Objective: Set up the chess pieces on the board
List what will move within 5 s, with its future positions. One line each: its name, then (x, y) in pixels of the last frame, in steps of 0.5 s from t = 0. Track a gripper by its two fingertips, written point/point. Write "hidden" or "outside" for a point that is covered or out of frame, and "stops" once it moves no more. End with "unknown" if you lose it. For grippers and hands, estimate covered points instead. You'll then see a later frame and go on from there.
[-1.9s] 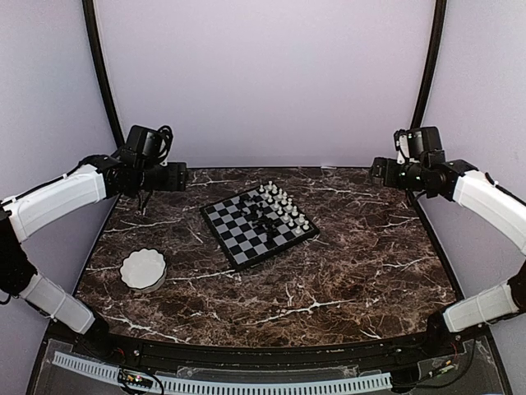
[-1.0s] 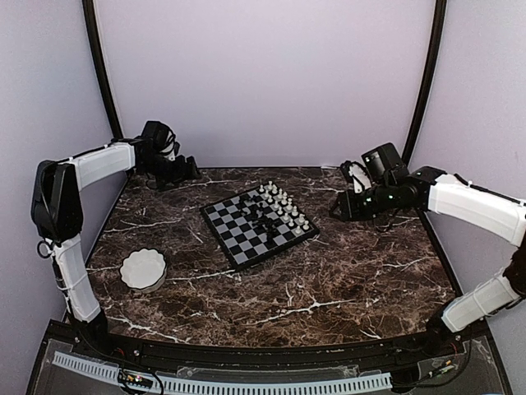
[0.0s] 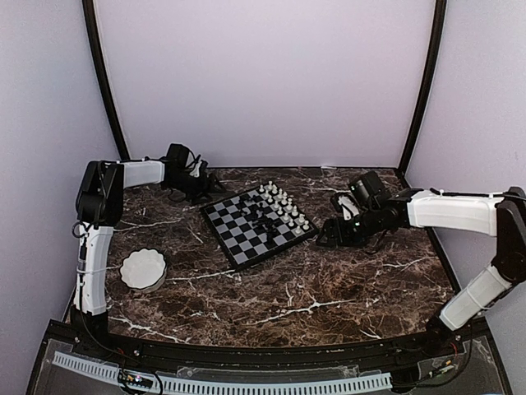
chessboard: (258, 225) (258, 225) (266, 230) (281, 241) (289, 247) (290, 247) (291, 248) (290, 251) (287, 256) (289, 260) (288, 260)
black chess bishop: (256, 217) (256, 217) (264, 221) (279, 231) (286, 238) (288, 238) (288, 239) (286, 243) (284, 249) (284, 254) (283, 254)
black chess rook: (251, 218) (251, 218) (260, 221) (275, 231) (281, 237) (283, 238) (283, 239) (281, 243) (278, 249) (277, 254) (276, 254)
black chess rook: (257, 211) (257, 211) (264, 214) (277, 224) (283, 229) (285, 231) (286, 233) (284, 236) (280, 242) (277, 247) (276, 247)
black chess pawn: (263, 218) (263, 218) (271, 221) (286, 230) (292, 236) (294, 237) (295, 238) (294, 241) (292, 246) stops
left gripper: (224, 188)/(210, 201) (228, 190)/(210, 203) (237, 197)/(218, 209) (246, 216)/(227, 225) (248, 228)/(232, 238) (247, 232)/(235, 241) (244, 236)/(235, 243) (239, 246)/(231, 253) (232, 266)/(227, 272) (236, 283)/(232, 289) (238, 274)/(234, 280)
right gripper: (319, 237)/(317, 244) (313, 237)/(312, 244) (318, 235)/(318, 242) (322, 234)/(324, 242) (329, 234)/(333, 242) (341, 234)/(343, 241) (348, 234)/(348, 242) (344, 236)/(345, 243) (339, 235)/(340, 243) (335, 233)/(336, 241) (323, 234)/(326, 241)

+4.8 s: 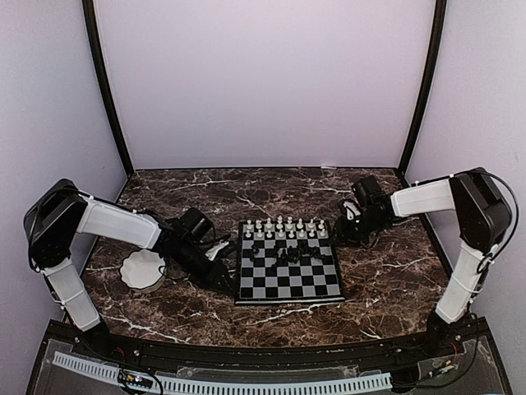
black chess bishop: (283, 254) (283, 254) (283, 254) (283, 254) (283, 254) (287, 249) (309, 267) (310, 285) (310, 290) stops
left gripper: (236, 287)/(232, 293) (242, 245)/(239, 251) (242, 224)/(240, 230) (236, 228)/(233, 234) (232, 231)/(229, 237) (233, 230)/(229, 235) (239, 233)/(236, 239) (247, 230)/(244, 236) (250, 231)/(246, 237) stops
right gripper: (332, 235)/(334, 243) (304, 232)/(309, 237) (284, 239)/(291, 242) (278, 251)/(286, 253) (279, 253)/(286, 255) (283, 247)/(290, 249) (305, 264)/(312, 267) (307, 283)/(313, 286) (307, 289)/(313, 291) stops

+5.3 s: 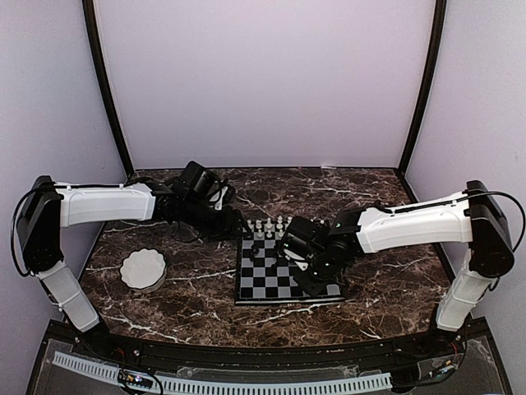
black chess rook: (276, 254) (276, 254) (276, 254) (276, 254) (276, 254) (276, 254) (277, 246) (248, 266) (242, 284) (246, 290) (246, 291)
left gripper: (251, 231)/(247, 237) (252, 230)/(248, 236) (260, 237)/(255, 242) (274, 248)/(268, 251) (280, 253)/(273, 255) (279, 253)/(274, 254) (280, 244)/(274, 246) (251, 264)/(246, 267) (245, 282)/(239, 285) (249, 288)/(243, 291) (249, 289)/(243, 291)
right gripper: (306, 289)/(312, 291) (305, 289)/(313, 291) (312, 277)/(320, 280) (325, 260)/(332, 264) (330, 253)/(337, 258) (330, 253)/(337, 258) (330, 255)/(337, 259) (321, 258)/(327, 262) stops

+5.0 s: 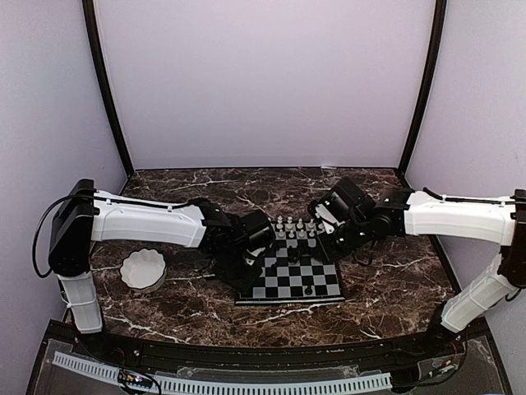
black chess rook: (276, 247) (276, 247) (276, 247) (276, 247) (276, 247) (276, 247) (276, 247) (277, 243) (288, 241) (324, 275) (331, 286)
left gripper: (249, 289)/(243, 291) (249, 289)/(243, 291) (250, 289)/(242, 291) (263, 264)/(256, 266) (274, 241)/(267, 243) (277, 241)/(270, 242) (280, 246)/(274, 246) (280, 242)/(275, 242) (291, 239)/(285, 240) (327, 273)/(321, 276) (335, 284)/(329, 287)
right gripper: (317, 258)/(324, 263) (317, 258)/(324, 263) (317, 258)/(324, 263) (317, 258)/(324, 263) (318, 258)/(324, 263) (320, 258)/(326, 263) (321, 258)/(327, 263) (323, 256)/(330, 260) (344, 239)/(349, 245) (374, 229)/(377, 236) (382, 229)/(385, 236)

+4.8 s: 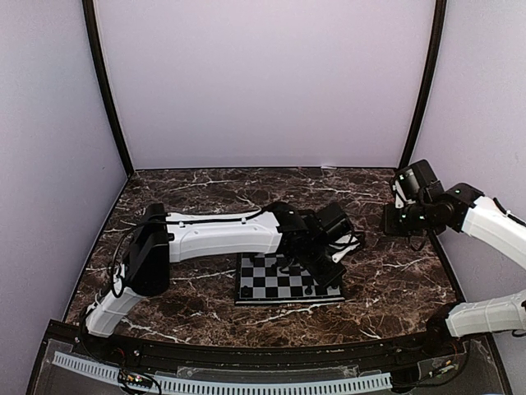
black chess pawn: hidden hidden hidden hidden (290, 249) (290, 249) (290, 249) (290, 249) (290, 249) (289, 247) (276, 244)
left gripper: (335, 284)/(330, 286) (334, 286)/(328, 288) (334, 286)/(328, 288) (335, 284)/(327, 287) (338, 275)/(330, 278) (314, 234)/(306, 236) (301, 240)/(294, 242) (292, 241)/(285, 243) (293, 246)/(287, 247) (293, 245)/(287, 246) (279, 242)/(274, 243)
right gripper: (382, 227)/(385, 235) (381, 232)/(384, 239) (379, 234)/(382, 241) (377, 234)/(380, 242) (375, 234)/(379, 241) (367, 228)/(372, 235) (352, 234)/(357, 240) (342, 238)/(348, 244) stops

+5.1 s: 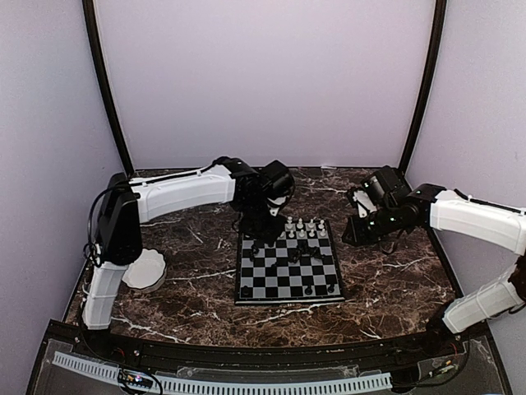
black chess pawn: (271, 243) (240, 265) (245, 272) (247, 279) stops
left gripper: (275, 241)/(269, 243) (244, 263)/(238, 265) (249, 270)/(243, 272) (251, 278)/(245, 279) (251, 279)/(245, 280) (251, 279)/(246, 281) (252, 278)/(245, 280) (254, 272)/(247, 274) (260, 252)/(252, 253) stops
right gripper: (343, 239)/(348, 245) (335, 243)/(341, 249) stops

